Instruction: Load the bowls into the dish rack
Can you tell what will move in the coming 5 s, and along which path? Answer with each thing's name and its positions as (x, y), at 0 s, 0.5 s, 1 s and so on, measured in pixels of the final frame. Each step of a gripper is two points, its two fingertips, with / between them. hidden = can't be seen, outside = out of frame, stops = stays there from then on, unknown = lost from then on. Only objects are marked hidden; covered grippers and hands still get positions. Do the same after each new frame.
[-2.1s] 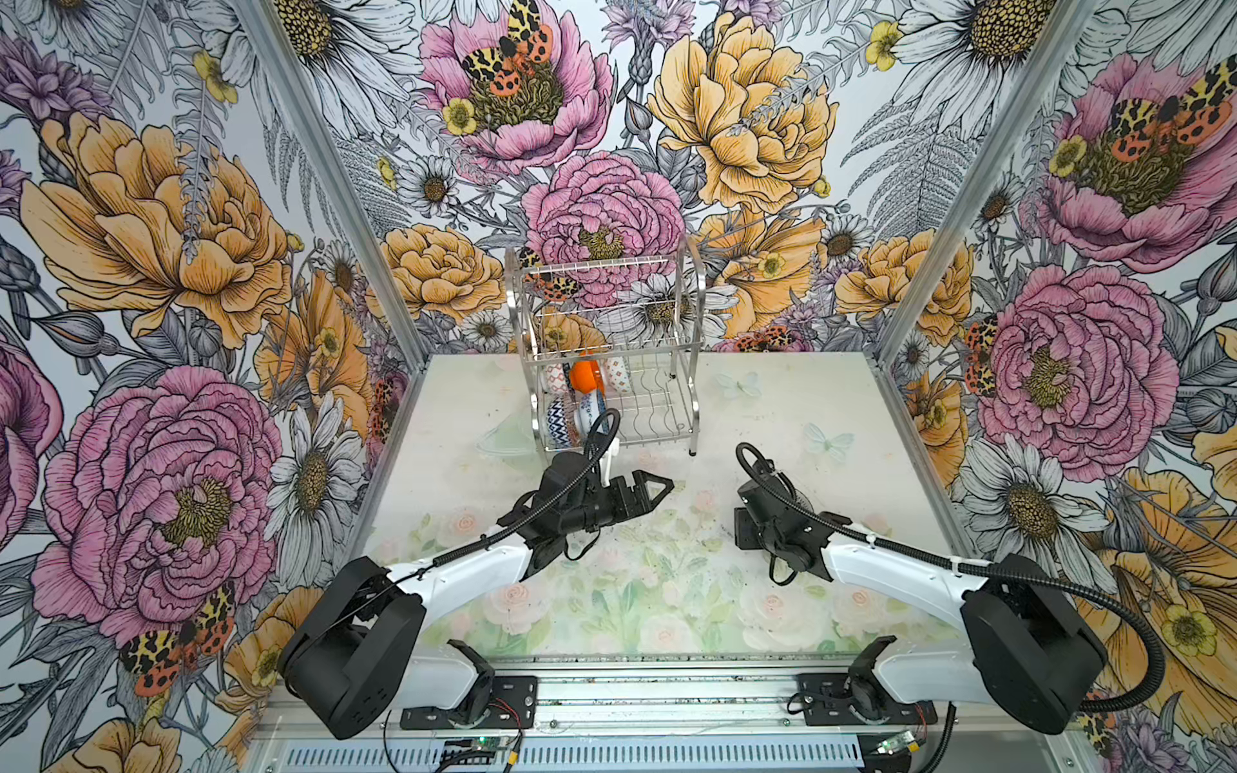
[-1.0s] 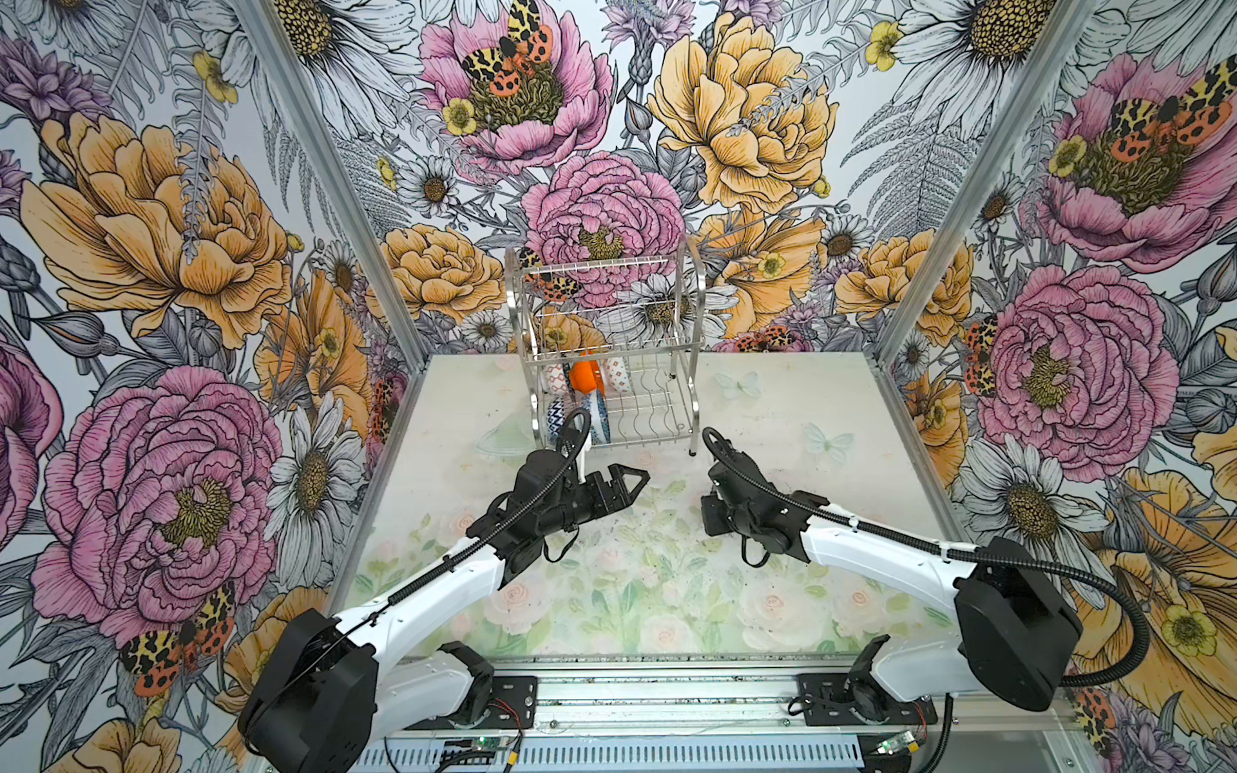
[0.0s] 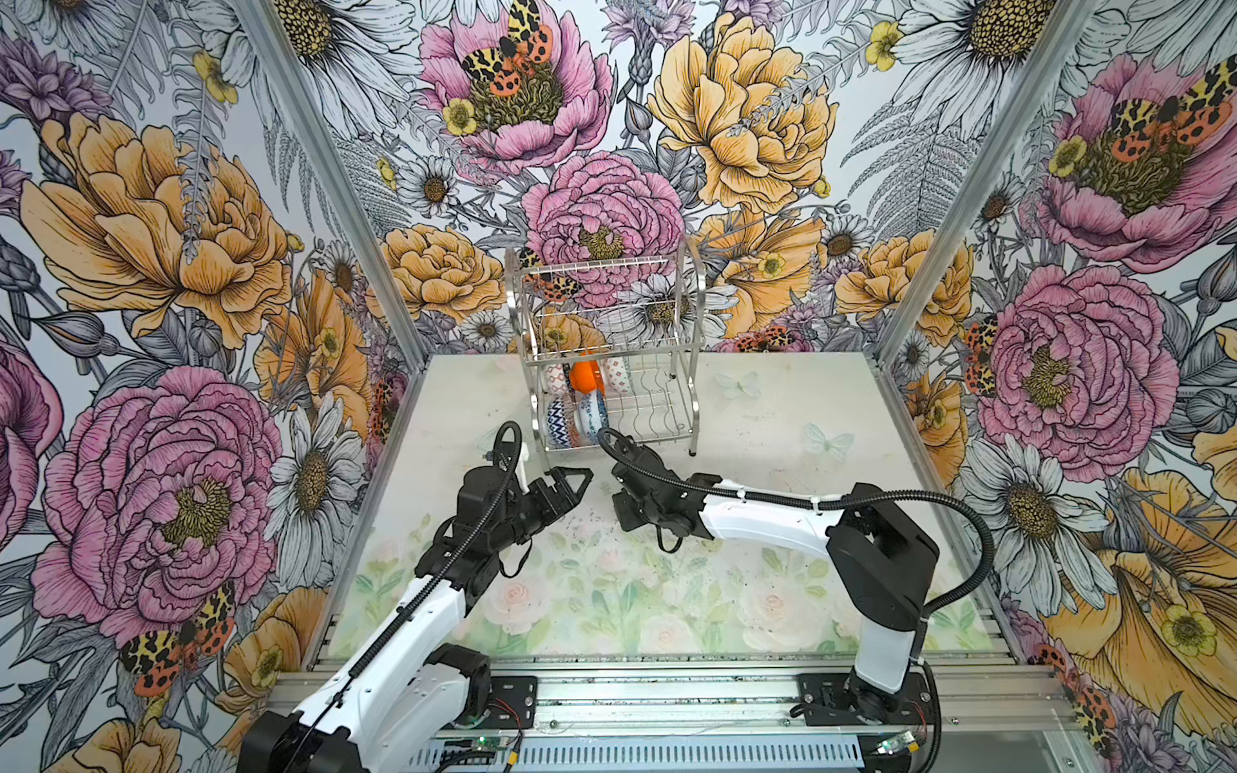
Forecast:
white patterned bowl: hidden (632, 497) (632, 497) (632, 497) (632, 497) (632, 497) (632, 497) hidden hidden hidden (636, 429)
robot's right gripper: (623, 502)/(625, 501) (616, 507)/(621, 505) (612, 510)/(621, 506) (608, 503)/(623, 497) (619, 499)/(642, 490) (642, 497)/(670, 485) (610, 506)/(637, 492) (607, 516)/(623, 506) (608, 505)/(611, 503) (621, 455)/(624, 454) (628, 420)/(630, 420)

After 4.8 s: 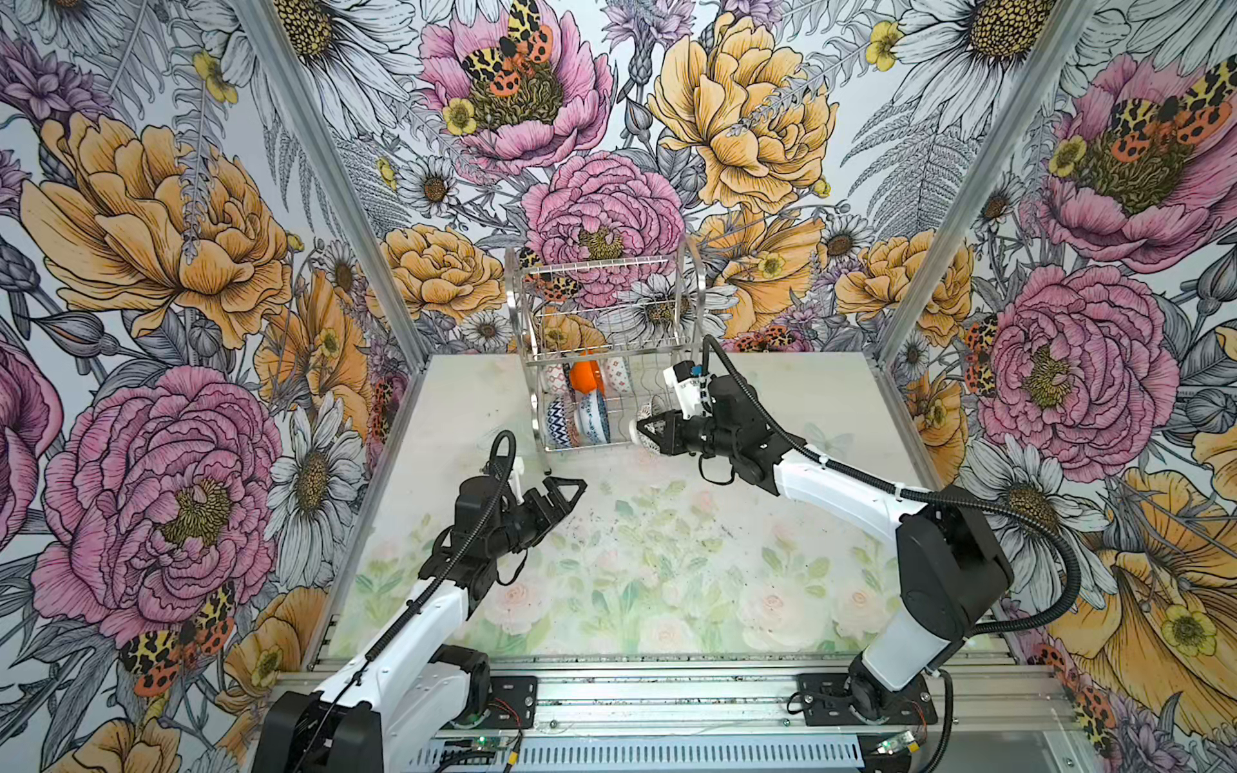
white patterned bowl: (640, 431) (628, 425) (617, 412) stops
robot's right gripper: (636, 426)/(638, 426) (620, 420)/(621, 420) (608, 401)/(610, 401) (609, 406)/(610, 406) (613, 408)/(614, 408) (617, 404)/(618, 404) (619, 408)/(620, 408) (620, 412)/(621, 412) (620, 413)/(621, 413) (619, 420)/(623, 419) (620, 426)/(627, 425)

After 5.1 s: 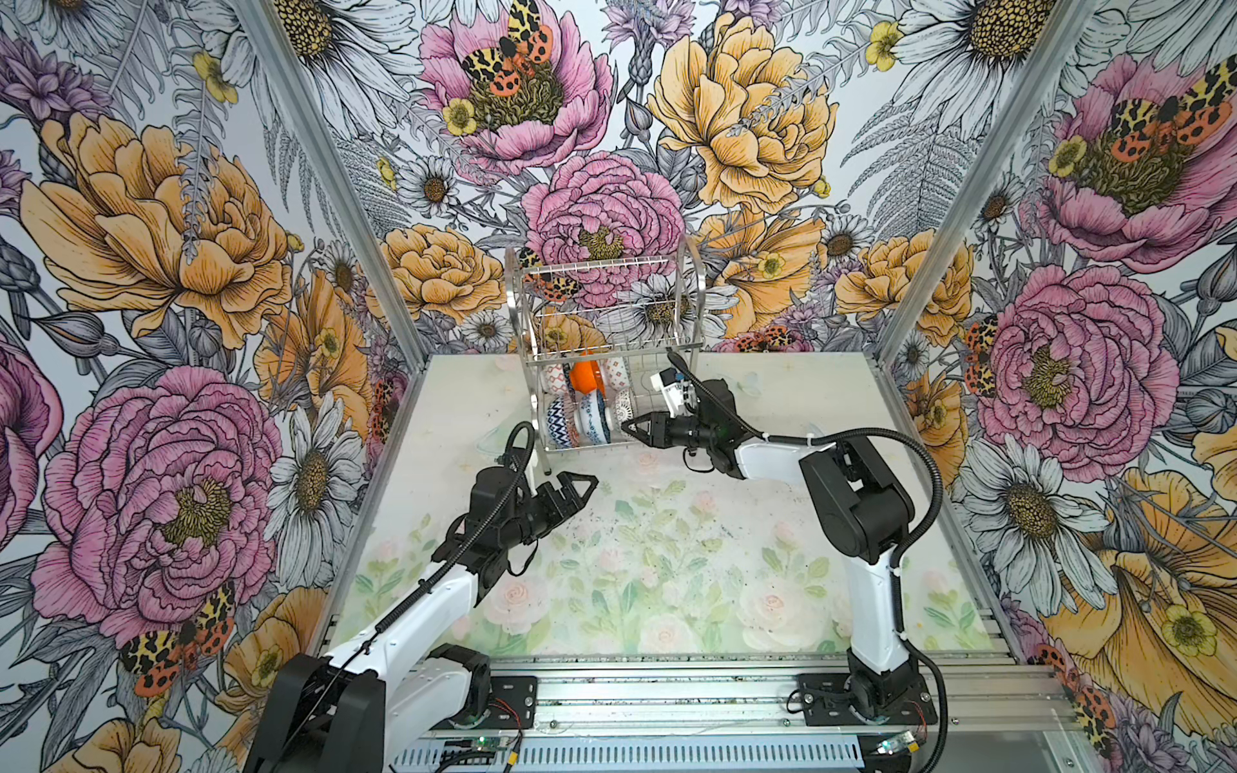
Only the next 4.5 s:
robot's left gripper: (568, 502)/(596, 481) (562, 498)/(590, 476) (544, 491)/(575, 468) (459, 463)/(501, 435) (426, 470)/(475, 446) (437, 461)/(486, 444) (451, 453)/(501, 440) stops
robot's right gripper: (621, 426)/(628, 426) (626, 428)/(638, 426) (642, 445)/(664, 439) (727, 424)/(773, 425) (819, 444)/(871, 460) (817, 449)/(869, 461) (827, 446)/(879, 461) (825, 441)/(875, 453) stops

